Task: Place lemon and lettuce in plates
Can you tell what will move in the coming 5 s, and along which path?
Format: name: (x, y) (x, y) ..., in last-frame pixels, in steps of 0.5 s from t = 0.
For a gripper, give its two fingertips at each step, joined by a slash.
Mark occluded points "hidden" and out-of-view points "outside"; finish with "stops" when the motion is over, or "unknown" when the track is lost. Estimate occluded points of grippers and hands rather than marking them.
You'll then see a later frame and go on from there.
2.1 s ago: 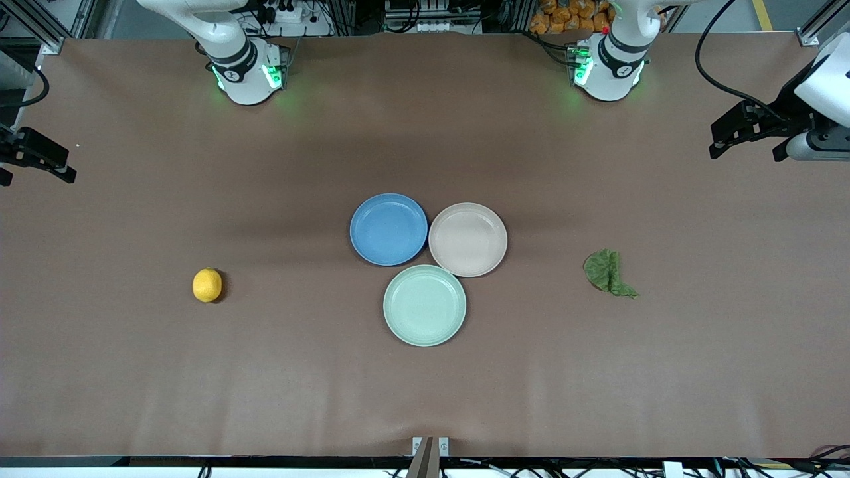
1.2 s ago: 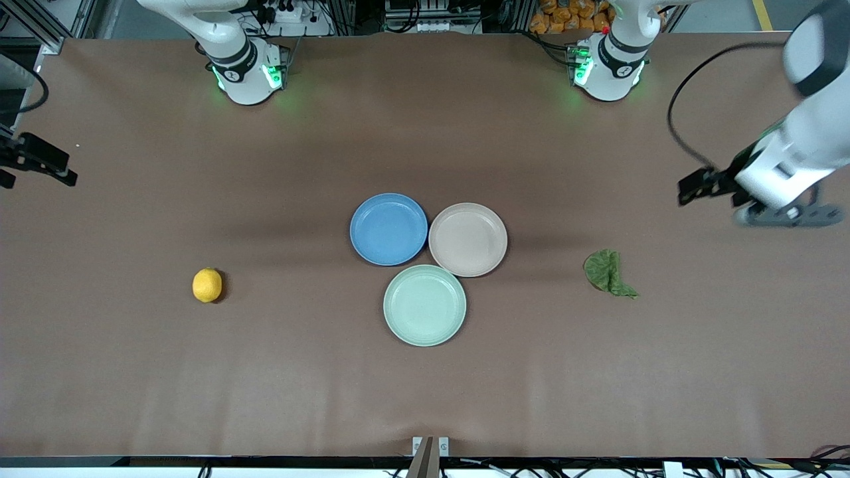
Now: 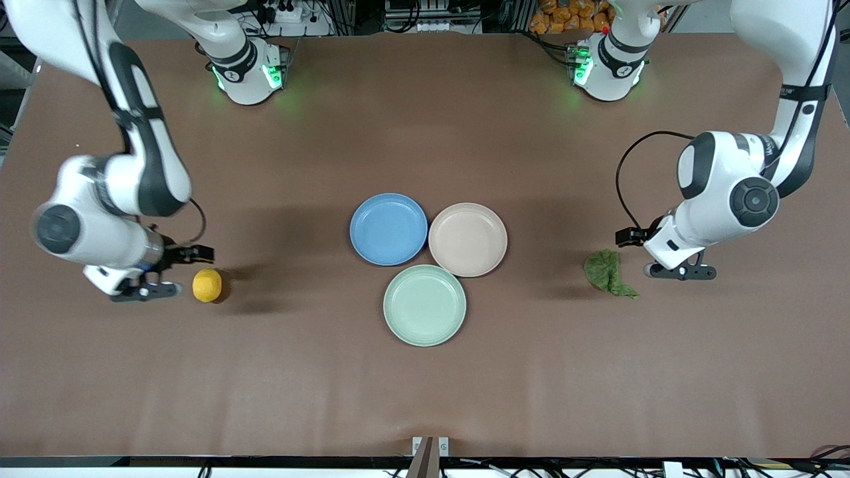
yellow lemon: (207, 285) (207, 285) (207, 285) (206, 285) (203, 278) (207, 258) (250, 244) (301, 235) (341, 229) (376, 228) (380, 231)
green lettuce leaf: (608, 274) (608, 274) (608, 274) (608, 274) (608, 274) (606, 278) (581, 276) (541, 263) (490, 248) (469, 244) (461, 243)
robot's left gripper: (621, 244)/(659, 245) (612, 252)/(648, 253) (605, 258)/(639, 260) (600, 261)/(634, 262) (599, 263)/(628, 264) (606, 265)/(609, 265) (582, 265)/(583, 265) (535, 248)/(536, 248) (483, 233)/(484, 233) (464, 235)/(465, 234) (464, 252)/(488, 241)
robot's right gripper: (171, 264)/(209, 259) (183, 275)/(220, 271) (184, 282)/(220, 279) (192, 285)/(217, 284) (191, 277)/(214, 276) (192, 255)/(215, 253) (246, 238)/(270, 239) (293, 229)/(316, 233) (336, 223)/(357, 228) (370, 222)/(390, 229) (366, 222)/(394, 235)

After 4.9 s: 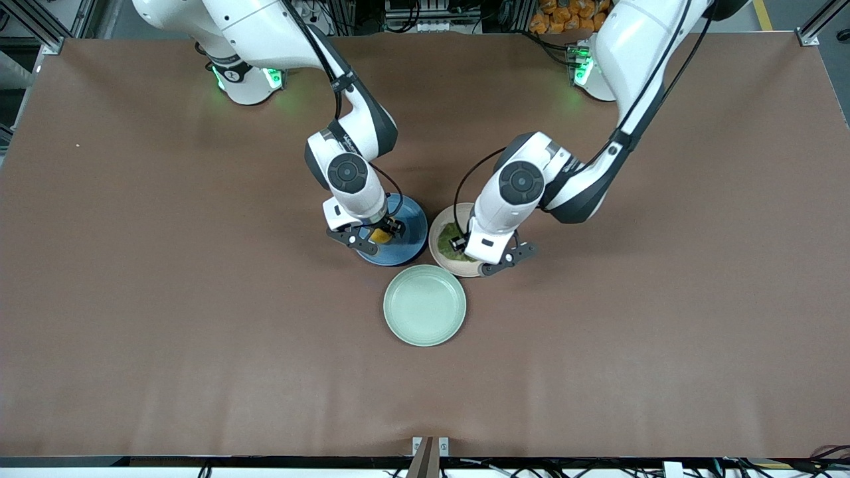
robot's left gripper: (461, 250)/(481, 241) (501, 254)/(541, 245) (565, 246)/(613, 244) (647, 228)/(699, 225) (685, 200)/(743, 196) (706, 181)/(766, 177) (705, 162)/(761, 160) (703, 157)/(758, 155) (701, 166)/(755, 165) stops
robot's right gripper: (368, 223)/(394, 234) (333, 231)/(364, 245) (277, 249)/(310, 259) (243, 254)/(276, 262) (215, 244)/(249, 249) (168, 238)/(206, 241) (110, 219)/(155, 222) (53, 204)/(110, 200) (24, 176)/(86, 172) (36, 166)/(93, 165) (31, 165)/(89, 164)

